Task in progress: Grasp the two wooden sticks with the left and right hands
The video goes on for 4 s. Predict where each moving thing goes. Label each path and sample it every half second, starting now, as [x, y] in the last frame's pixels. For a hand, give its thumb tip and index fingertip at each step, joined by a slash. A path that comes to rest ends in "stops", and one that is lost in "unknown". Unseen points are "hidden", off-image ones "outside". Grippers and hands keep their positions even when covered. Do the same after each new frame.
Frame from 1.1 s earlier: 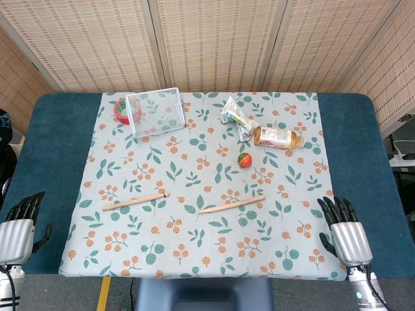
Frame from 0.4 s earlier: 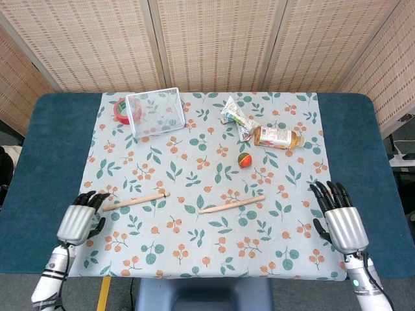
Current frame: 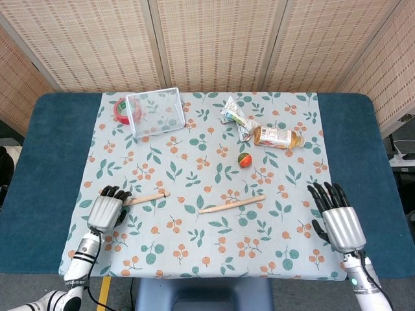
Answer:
wooden stick: [136, 201] [135, 202] [134, 201] [123, 200] [117, 200] stops
left robot hand: [125, 211]/[130, 194] [124, 209]/[126, 196] [123, 208]/[125, 196] [110, 209]/[112, 197] [103, 208]/[105, 197] stops
right robot hand: [313, 221]/[308, 186] [316, 222]/[310, 187] [311, 220]/[304, 187] [274, 215]/[264, 190] [246, 211]/[237, 193] [243, 209]/[236, 194] [243, 210]/[236, 197] stops

